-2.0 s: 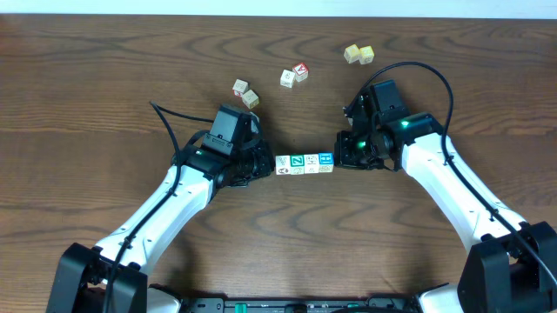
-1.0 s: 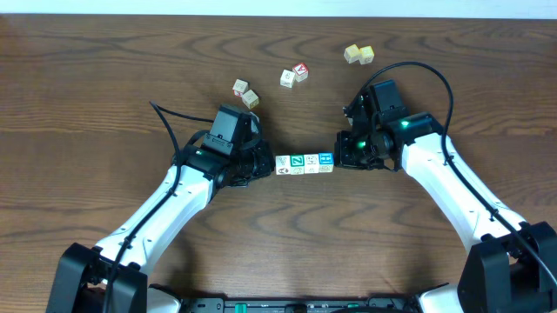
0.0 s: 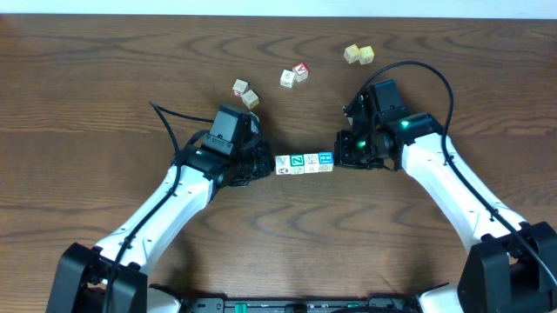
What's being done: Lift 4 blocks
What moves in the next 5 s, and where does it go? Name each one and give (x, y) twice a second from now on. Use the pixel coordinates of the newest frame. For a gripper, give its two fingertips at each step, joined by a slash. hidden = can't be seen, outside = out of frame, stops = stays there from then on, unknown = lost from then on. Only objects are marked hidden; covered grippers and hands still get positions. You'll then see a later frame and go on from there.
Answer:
white picture block: (283, 165) (283, 165) (283, 165) (284, 165) (284, 167) (283, 169) (283, 172) (283, 173) (284, 174) (285, 181) (285, 181)
green letter block: (297, 164) (297, 164) (297, 163) (298, 163) (298, 164) (297, 167) (297, 170) (297, 171) (297, 173) (298, 178) (298, 178)
white picture block: (312, 163) (312, 163) (311, 162) (312, 161) (312, 163) (311, 165) (311, 168) (311, 170) (311, 172) stops
blue letter block: (326, 162) (326, 162) (326, 160) (326, 159) (326, 160) (325, 163) (325, 166) (324, 168) (324, 170) stops
robot's left gripper: (274, 163)/(275, 162) (274, 163)/(275, 162) (274, 163)/(275, 162) (275, 164)/(277, 163) (276, 164)/(277, 164) (275, 166)/(276, 165) (275, 170)/(276, 170) (274, 172)/(275, 171) (275, 172)/(277, 172) (277, 179)/(278, 179) (277, 179)/(278, 179)
robot's right gripper: (332, 158)/(332, 158) (332, 158)/(332, 158) (332, 157)/(332, 157) (333, 154)/(333, 154) (334, 156)/(334, 156) (333, 164)/(333, 164) (331, 166)/(331, 166) stops

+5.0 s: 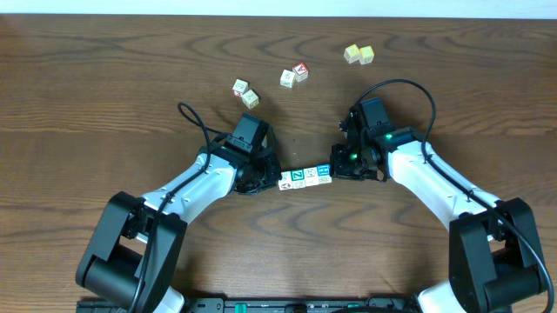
robot's left gripper: (277, 179)/(278, 179) (277, 179)/(278, 179) (278, 180)/(280, 179) (278, 180)/(279, 179) (276, 184)/(277, 184) (276, 185)/(277, 184) (258, 184)/(259, 183) (201, 182)/(230, 170) stops
robot's right gripper: (331, 170)/(331, 170) (331, 172)/(331, 172) (332, 179)/(332, 179) (332, 178)/(332, 178) (330, 179)/(330, 179) (332, 185)/(332, 185) (350, 190)/(350, 190) (363, 198)/(393, 202) (365, 210)/(413, 213) (378, 178)/(423, 180) (386, 184)/(432, 170)

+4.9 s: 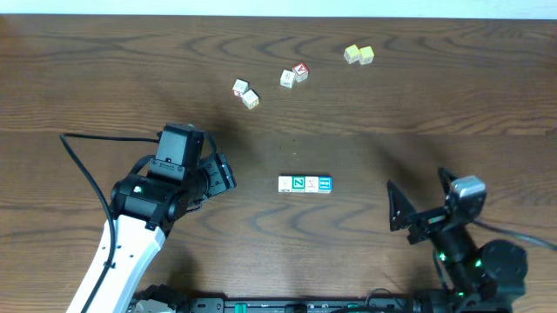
robot's left gripper: (198, 182)/(228, 169) (198, 182)/(228, 169) (198, 182)/(228, 169) (198, 183)/(228, 171) (192, 184)/(225, 181) (161, 193)/(196, 197) (156, 181)/(190, 181) (149, 178)/(183, 176) stops

